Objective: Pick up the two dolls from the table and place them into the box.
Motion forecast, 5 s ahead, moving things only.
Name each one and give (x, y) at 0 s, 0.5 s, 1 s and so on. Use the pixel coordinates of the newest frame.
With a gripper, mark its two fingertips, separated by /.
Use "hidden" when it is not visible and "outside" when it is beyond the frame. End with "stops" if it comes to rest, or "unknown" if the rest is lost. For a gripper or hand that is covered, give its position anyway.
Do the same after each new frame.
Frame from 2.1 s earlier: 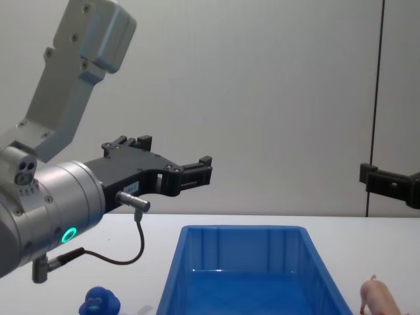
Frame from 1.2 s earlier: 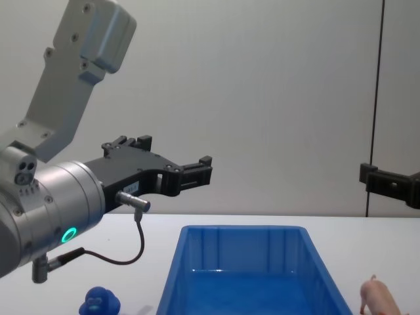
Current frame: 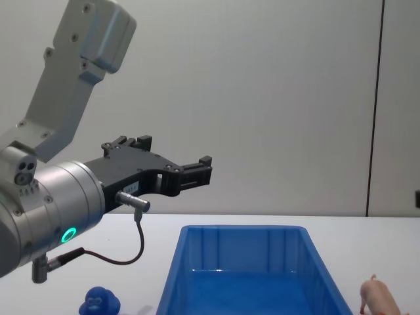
brown toy lion: hidden hidden hidden hidden hidden hidden (419, 278) (404, 206) (345, 185) (299, 231) (230, 296)
right gripper: (419, 198)/(419, 177) outside outside outside outside outside outside outside (335, 188)/(369, 174) (299, 220)/(336, 200) (293, 233)/(337, 205)

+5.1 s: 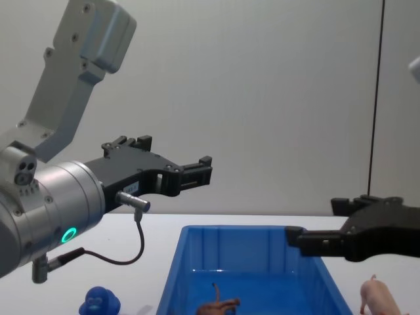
pink toy pig: (380, 301) (380, 301) (380, 301) (380, 301) (377, 297) (373, 293) (369, 290) (364, 243) (345, 199) (303, 208) (266, 276)
right gripper: (291, 236)/(337, 206) (334, 242)/(379, 214) (360, 269)/(405, 240) (371, 303)/(416, 271) (374, 312)/(412, 285) (376, 313)/(404, 295) (378, 314)/(397, 304) (374, 269)/(391, 261) (354, 225)/(372, 216) (313, 232)/(333, 222) (283, 239)/(319, 222)

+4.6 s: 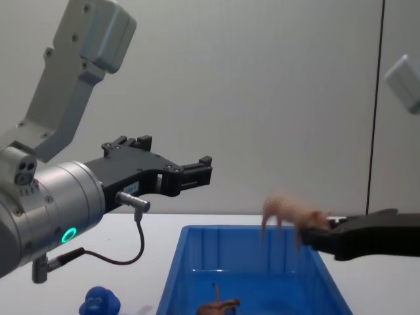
pink toy pig: (294, 216) (259, 291) stops
blue toy monkey: (100, 304) (100, 304) (100, 304) (100, 304) (100, 304) (100, 304) (100, 304) (100, 303) (103, 301) (106, 299) (113, 287)
left gripper: (146, 141)/(206, 162) (146, 141)/(206, 162) (146, 141)/(206, 162) (142, 146)/(202, 167) (102, 180)/(167, 200) (83, 219)/(143, 238) (68, 254)/(123, 272) (72, 273)/(120, 290) (83, 280)/(122, 294) (94, 287)/(124, 299) (107, 282)/(130, 292)
right gripper: (304, 236)/(326, 224) (278, 240)/(317, 222) (307, 230)/(352, 210) (330, 228)/(376, 206) (338, 228)/(384, 206) stops

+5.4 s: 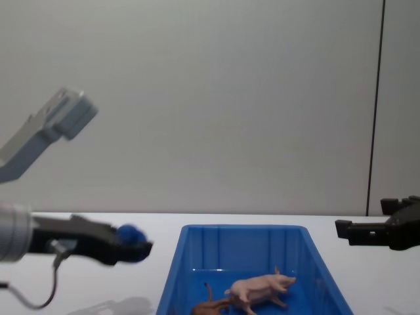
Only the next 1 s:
blue toy monkey: (131, 243) (187, 207) (214, 265)
left gripper: (125, 238)/(148, 247) (182, 201)/(205, 211) (210, 178)/(245, 201)

